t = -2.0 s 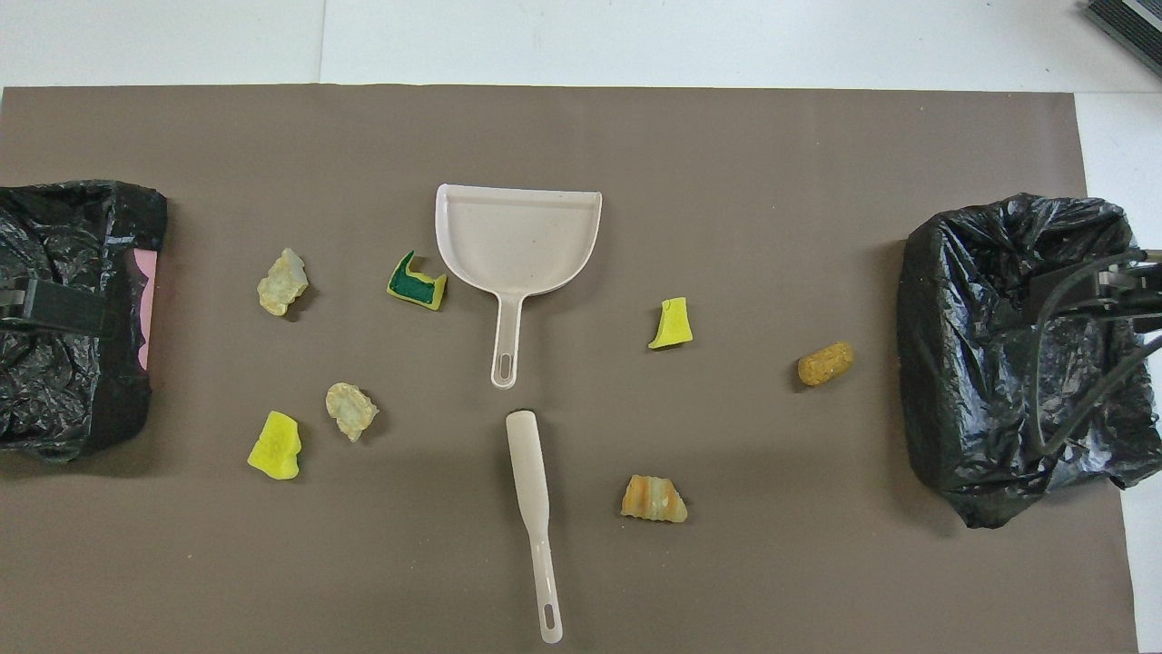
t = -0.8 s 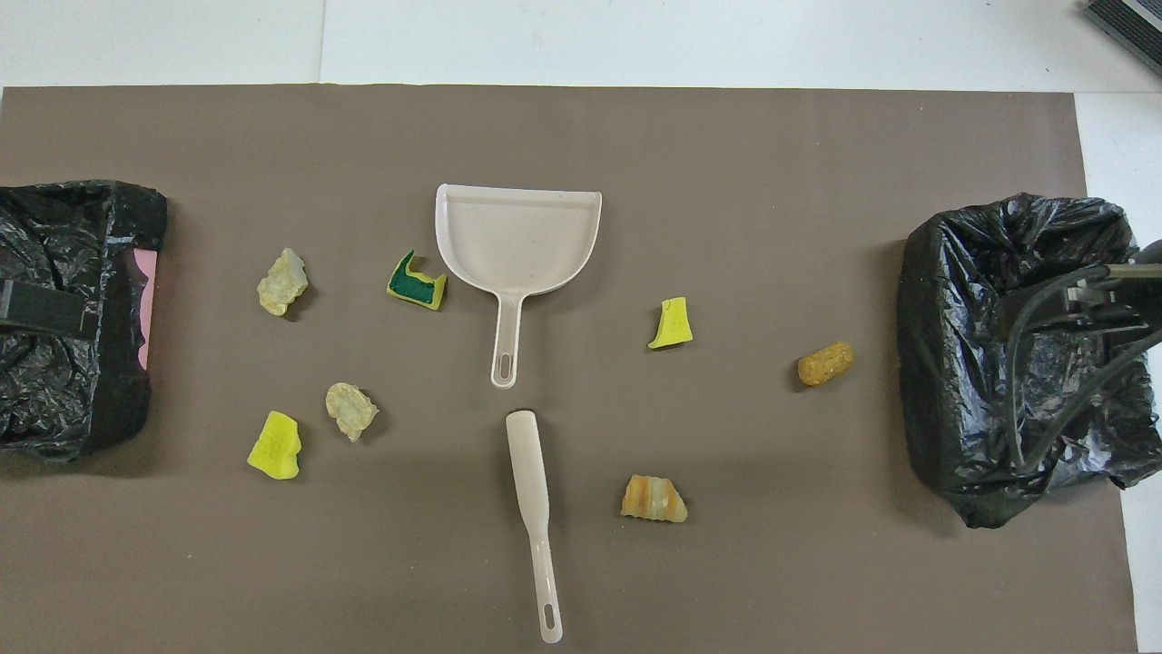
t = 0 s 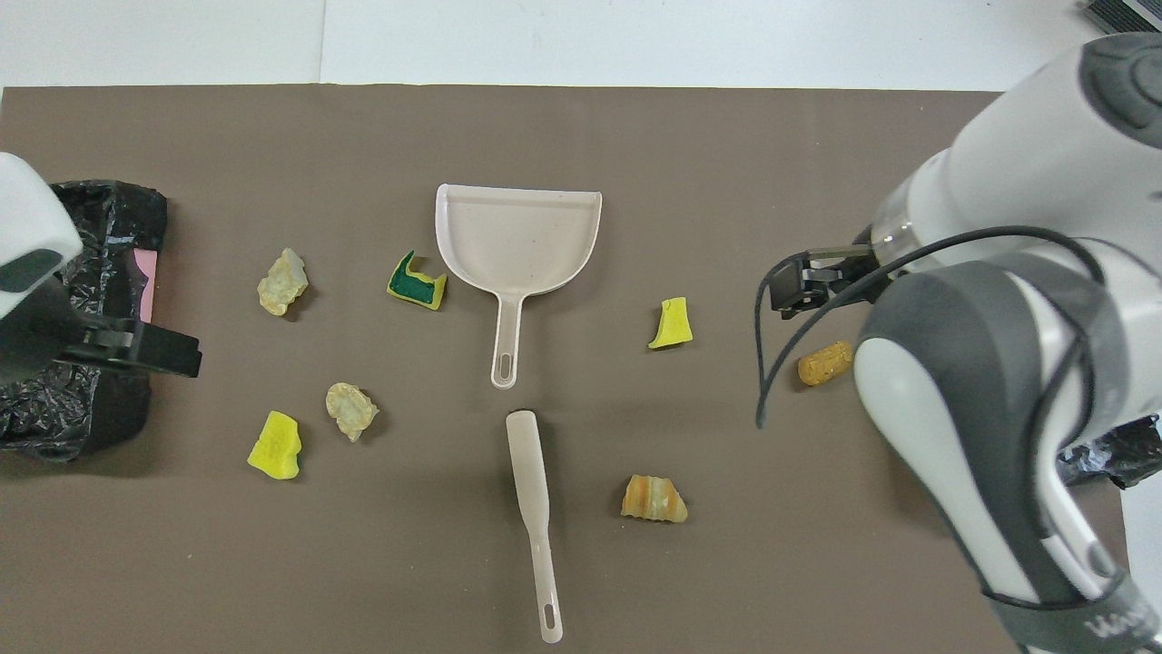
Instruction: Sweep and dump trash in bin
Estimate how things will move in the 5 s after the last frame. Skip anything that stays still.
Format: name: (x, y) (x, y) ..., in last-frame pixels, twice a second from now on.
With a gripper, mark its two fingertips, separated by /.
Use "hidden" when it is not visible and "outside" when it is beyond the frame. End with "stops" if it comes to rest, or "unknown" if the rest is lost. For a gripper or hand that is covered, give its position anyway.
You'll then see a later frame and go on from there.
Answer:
beige dustpan: (517, 265) (517, 265) (517, 265) (517, 265) (517, 265) (525, 252) (540, 221) (555, 207) (576, 248) (580, 327) (579, 383)
beige hand brush: (534, 523) (534, 523) (534, 523) (534, 523) (534, 523) (504, 530) (438, 546) hidden (245, 565) (260, 515) (317, 470)
large yellow sponge scrap: (274, 445) hidden (274, 445) (274, 445) (274, 445) (274, 445) (274, 445) (268, 445) (254, 459) (262, 426) (334, 373)
robot's left gripper: (201, 369)/(97, 358) (432, 487)/(340, 483) (541, 595)/(461, 592) (578, 587)/(508, 586) (565, 588)/(516, 587) (552, 594)/(532, 595) (466, 613)/(444, 618) (357, 636)/(334, 647) (295, 631)/(272, 645) (295, 574)/(274, 587) (343, 519)/(322, 526)
robot's right gripper: (864, 306)/(777, 309) (734, 325)/(655, 325) (627, 344)/(553, 336) (544, 356)/(474, 345) (546, 354)/(484, 346) (532, 349)/(509, 346) (547, 312)/(522, 309) (607, 298)/(580, 301) (676, 331)/(652, 346) (698, 373)/(685, 398) (675, 382)/(671, 409)

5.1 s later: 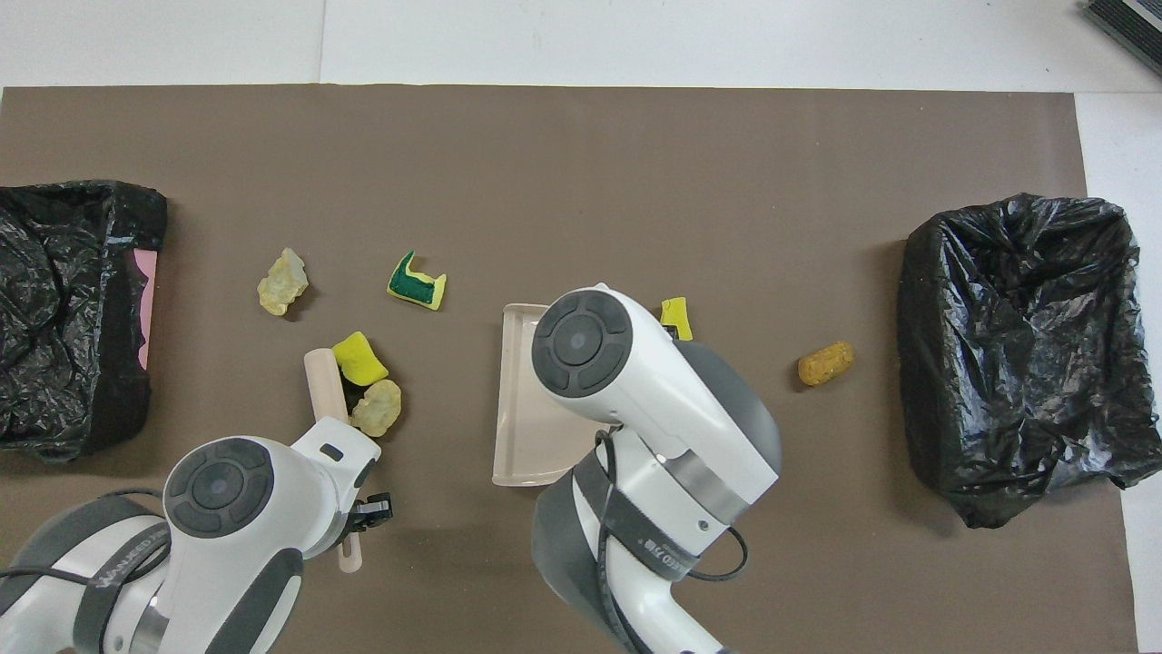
beige dustpan: (579, 396) (582, 409) (580, 409) (575, 406) (570, 401) (558, 397) (545, 394) (562, 386) (571, 378) (567, 371) (561, 368)
beige hand brush: (336, 460) (373, 449) (328, 399) (275, 357) (235, 329) (324, 367) (457, 428) (480, 437) (464, 453) (428, 413) (428, 377)
green and yellow sponge piece: (416, 283) (416, 283) (416, 283) (416, 283) (416, 283) (446, 296) (486, 312) (511, 316) (505, 309) (499, 303) (496, 302)
pale ragged food scrap: (281, 283) (281, 283) (281, 283) (281, 283) (281, 283) (377, 319) (504, 366) (527, 370) (520, 369) (517, 360) (512, 358)
pale bread chunk: (376, 407) (419, 407) (421, 400) (418, 396) (418, 396) hidden hidden hidden (508, 438) (503, 430) (498, 428)
large yellow sponge scrap: (360, 358) (412, 352) (421, 348) (421, 347) (421, 347) (463, 382) (518, 430) (531, 429) (537, 425) (534, 418) (529, 415)
robot's left gripper: (359, 520)/(338, 526) (397, 500)/(375, 501) (356, 472)/(334, 473) (219, 400)/(197, 402) (237, 388)/(215, 388) (363, 431)/(343, 428) (464, 499)/(444, 496) (478, 510)/(457, 507) (464, 528)/(442, 526) (423, 480)/(402, 481) (423, 430)/(405, 428)
robot's right gripper: (676, 385)/(674, 411) (668, 398)/(666, 423) (668, 397)/(666, 423) (666, 399)/(663, 424) (657, 406)/(652, 430) (647, 405)/(642, 429) (648, 405)/(642, 429) (655, 401)/(649, 424) (668, 398)/(662, 421) (665, 384)/(659, 408) (658, 385)/(653, 408)

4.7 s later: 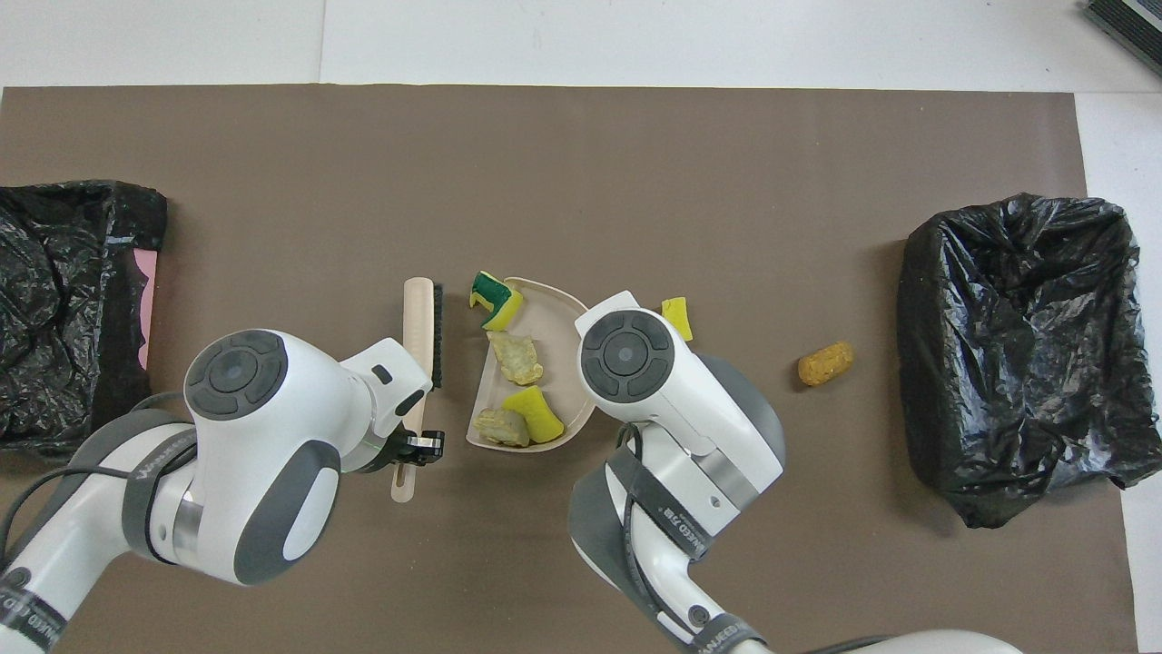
beige dustpan: (565, 367) (559, 369) (563, 369) (566, 369) (584, 358) (611, 346) (683, 329) (806, 317) (1068, 345) (1127, 346) (1160, 346)
beige hand brush: (414, 387) (437, 371) (456, 395) (473, 406) (446, 443) (431, 485) (486, 539) (530, 578) stops
green and yellow sponge piece: (496, 300) (496, 303) (525, 321) (543, 327) (543, 306) (551, 285) (613, 267) (727, 253) (982, 286) (1031, 289) (1058, 289)
pale ragged food scrap: (514, 356) (510, 360) (522, 363) (533, 365) (548, 353) (572, 339) (640, 324) (757, 309) (1021, 338) (1066, 340) (1085, 344)
pale bread chunk: (501, 427) (496, 429) (497, 427) (502, 429) (529, 421) (566, 412) (640, 396) (766, 382) (1043, 414) (1092, 407) (1101, 399)
large yellow sponge scrap: (532, 414) (527, 416) (528, 416) (532, 418) (559, 406) (597, 392) (671, 376) (795, 362) (1071, 385) (1119, 379) (1139, 380)
robot's left gripper: (419, 451)/(399, 451) (433, 437)/(414, 433) (463, 477)/(444, 470) (460, 488)/(439, 486) (447, 493)/(425, 499) (472, 580)/(451, 585) (538, 647)/(518, 650) outside outside (561, 595)/(489, 605) (465, 418)/(384, 416)
robot's right gripper: (662, 384)/(656, 407) (656, 387)/(650, 410) (658, 389)/(652, 412) (666, 382)/(661, 405) (682, 365)/(680, 389) (742, 326)/(743, 351) (869, 297)/(872, 322) (1012, 291)/(1018, 317) outside outside outside

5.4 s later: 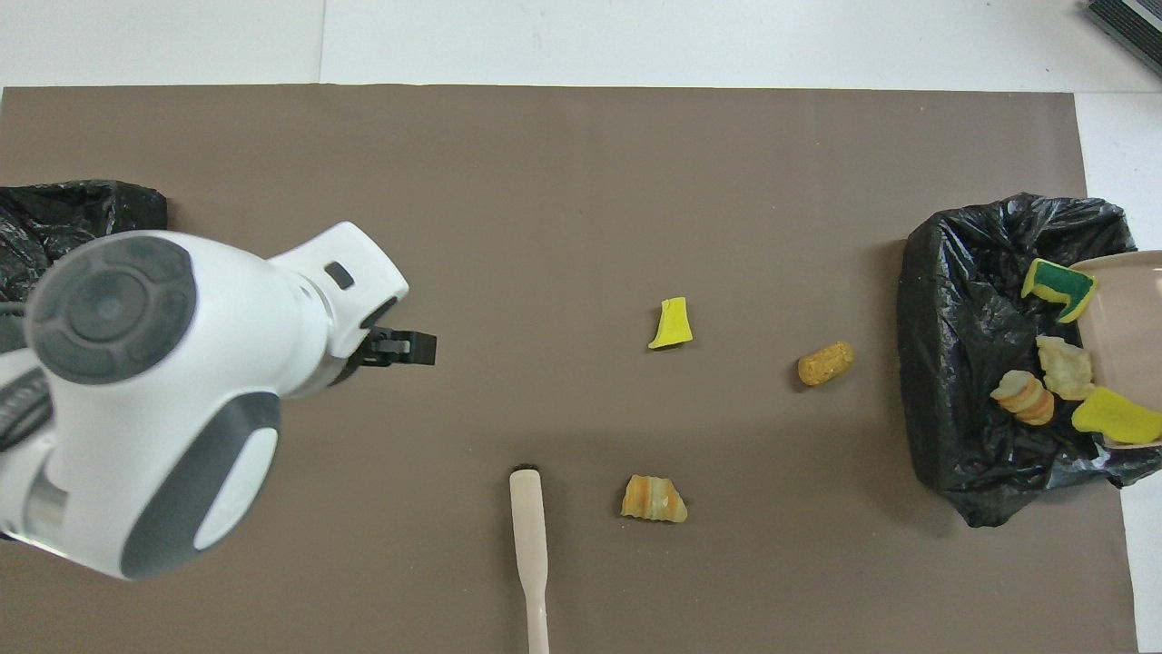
beige dustpan: (1160, 349) (1157, 347) (1111, 333) (979, 318) (736, 273) (650, 253) (587, 253) (557, 256) (550, 263) (543, 272) (543, 273)
green and yellow sponge piece: (1058, 287) (1037, 262) hidden (1037, 262) hidden (1037, 262) stops
large yellow sponge scrap: (1117, 416) (1097, 432) stops
robot's left gripper: (329, 303)/(233, 295) (136, 303)/(23, 295) (85, 336)/outside (69, 339)/outside stops
robot's right gripper: outside outside outside (1010, 301)/(1007, 329) (830, 330)/(814, 350) (709, 342)/(685, 349) (597, 339)/(572, 341) (571, 339)/(548, 339) (566, 344)/(543, 343) (563, 354)/(500, 355) (567, 458)/(495, 466)

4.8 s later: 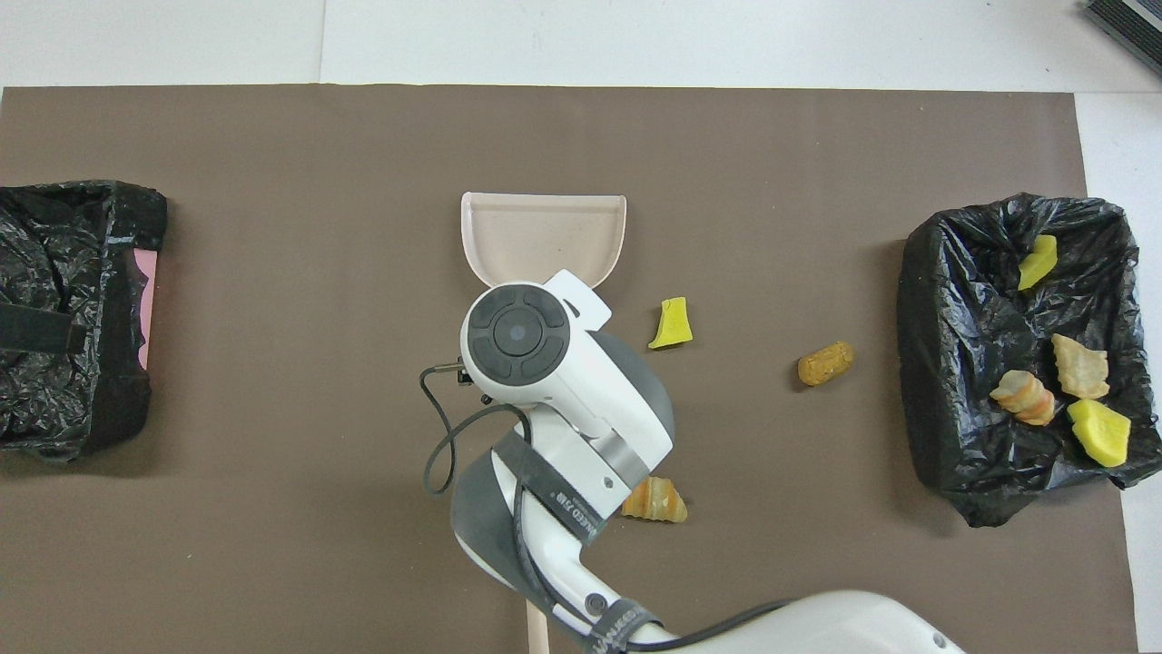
beige hand brush: (532, 580) hidden (532, 580) (538, 572) (556, 553) (633, 505) (749, 438) (815, 408) (837, 410) (764, 405) (724, 404)
brown nugget: (824, 363) (824, 363) (824, 363) (824, 363) (824, 363) hidden hidden hidden (809, 363) (740, 362) (681, 370)
robot's left gripper: (69, 339)/outside (69, 339)/outside (69, 339)/outside (69, 339)/outside (69, 339)/outside (69, 339)/outside (70, 344)/outside (185, 336)/(74, 320) (408, 333)/(317, 318) (546, 348)/(471, 342) (567, 347)/(499, 344)
robot's right gripper: (565, 389)/(492, 394) (565, 547)/(492, 556) (572, 620)/(510, 626) (551, 628)/(529, 629) (562, 605)/(542, 604) (663, 536)/(642, 532) (785, 458)/(764, 454) (859, 456)/(838, 452) (860, 447)/(840, 443) (775, 444)/(756, 444) (739, 445)/(720, 448)

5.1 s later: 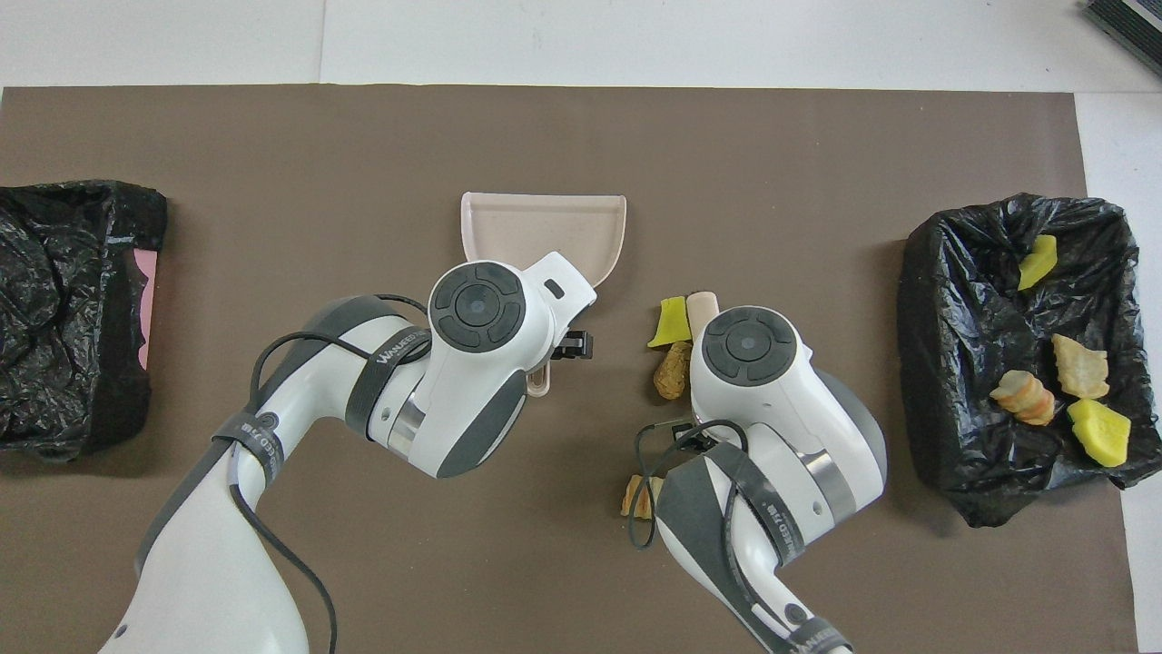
beige dustpan: (543, 273) (543, 271) (537, 264) (498, 245) (454, 348) (445, 380) (445, 378) (447, 383) (474, 418) stops
beige hand brush: (719, 403) (746, 377) (755, 374) (730, 396) (684, 417) (631, 434) (537, 463) (560, 470) (679, 534) hidden (650, 570)
small yellow sponge scrap: (672, 323) (672, 323) (672, 323) (670, 324) (643, 333) (593, 344) (506, 370) (501, 378) (530, 413) (532, 423) (532, 423)
brown nugget: (674, 371) (674, 371) (674, 371) (672, 371) (646, 384) (598, 396) (435, 401) (455, 377) (478, 397) stops
robot's left gripper: (566, 348)/(499, 345) (547, 347)/(521, 346) (506, 320)/(483, 317) (394, 351)/(377, 333) (351, 392)/(344, 369) (343, 411)/(339, 388) (345, 413)/(341, 390) (347, 419)/(343, 396) (374, 439)/(373, 416) stops
robot's right gripper: (740, 443)/(721, 445) (771, 416)/(752, 421) (781, 416)/(763, 421) (731, 442)/(713, 445) (700, 456)/(681, 457) (643, 474)/(625, 475) (551, 507)/(533, 507) (593, 521)/(574, 521) (687, 598)/(666, 595) (702, 652)/(683, 646) (628, 605)/(611, 597)

